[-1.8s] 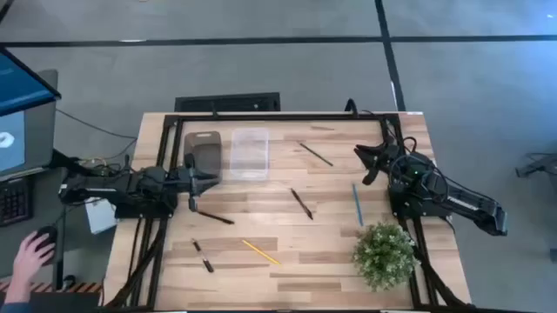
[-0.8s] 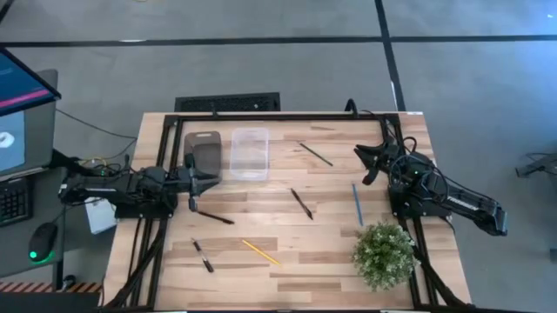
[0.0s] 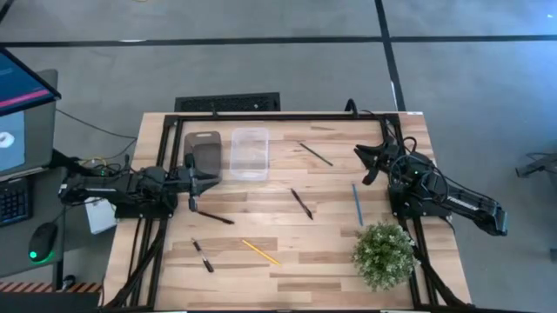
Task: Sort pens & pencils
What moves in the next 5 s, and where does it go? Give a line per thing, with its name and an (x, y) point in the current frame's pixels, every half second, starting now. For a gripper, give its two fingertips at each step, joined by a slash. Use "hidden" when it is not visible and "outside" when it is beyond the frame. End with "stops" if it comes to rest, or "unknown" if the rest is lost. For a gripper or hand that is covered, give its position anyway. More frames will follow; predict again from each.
robot's right gripper: (354, 149)/(356, 146) (354, 149)/(356, 146) (354, 149)/(356, 146) (355, 148)/(357, 144) (353, 153)/(356, 145) (351, 140)/(356, 130) (324, 147)/(330, 137) (316, 155)/(323, 146) (317, 157)/(324, 150) (317, 163)/(325, 156) (318, 163)/(325, 156)

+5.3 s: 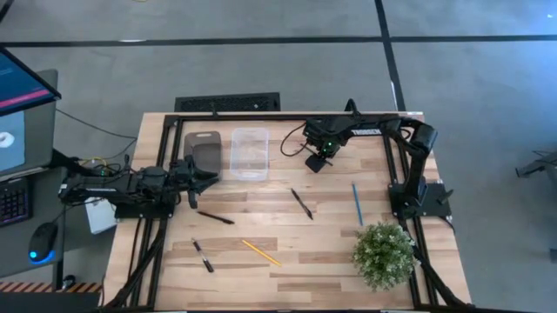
dark green pencil: (316, 155) (316, 155) (316, 155) (316, 155) (316, 155) (315, 156) (314, 156) (314, 156) (314, 156) (312, 156) (300, 155)
robot's right gripper: (318, 163)/(325, 155) (318, 164)/(325, 156) (317, 165)/(324, 158) (317, 165)/(324, 158) (318, 164)/(324, 158) (320, 162)/(322, 160) (322, 164)/(323, 163) (321, 163)/(322, 162) (321, 163)/(321, 162) (317, 162)/(318, 161) (311, 160)/(312, 159)

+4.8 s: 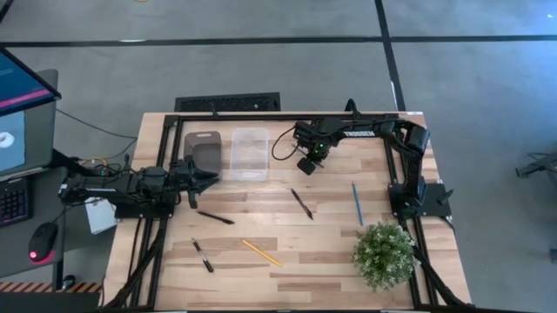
dark green pencil: (308, 156) (289, 153) (270, 150) (255, 149) (253, 153) (252, 158) stops
robot's right gripper: (313, 162)/(314, 161) (306, 154)/(307, 153) (277, 153)/(277, 152) (256, 147)/(257, 146) (253, 155)/(253, 155) (257, 156)/(257, 156) (294, 164)/(295, 162) (315, 173)/(316, 172) (314, 172)/(319, 166) (323, 173)/(333, 165) (337, 184)/(348, 178)

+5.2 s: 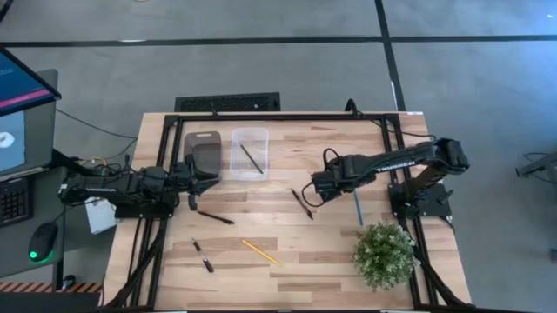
robot's right gripper: (339, 188)/(350, 183) (348, 197)/(360, 194) (350, 207)/(361, 206) (352, 210)/(363, 210) (353, 215)/(365, 215) (354, 217)/(366, 217) (353, 215)/(365, 215) stops

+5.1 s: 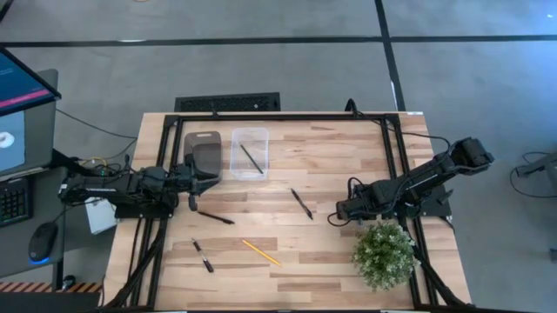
blue pencil: (358, 203) (359, 203) (359, 203) (359, 203) hidden (367, 195) stops
robot's right gripper: (356, 217)/(361, 217) (357, 218)/(359, 218) (357, 217)/(358, 217) (356, 218)/(357, 218) (346, 212)/(346, 212) (344, 206)/(346, 206) (343, 203)/(345, 203) (340, 201)/(346, 200) (339, 203)/(349, 201) (355, 200)/(366, 196) (357, 192)/(367, 188)

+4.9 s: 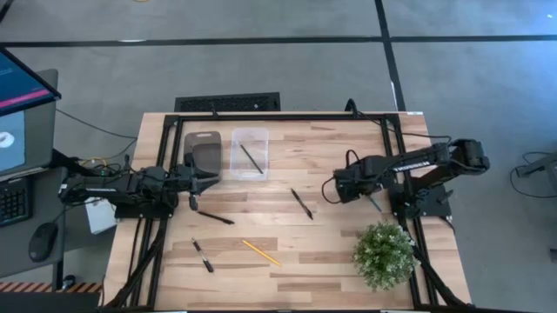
robot's right gripper: (356, 194)/(367, 190) (356, 187)/(366, 183) (358, 192)/(367, 187) (357, 192)/(366, 187) (357, 192)/(365, 188) (357, 192)/(363, 189) (357, 191)/(363, 188) (357, 190)/(362, 188) (358, 190)/(360, 189) (358, 190)/(360, 189) (351, 187)/(352, 186)

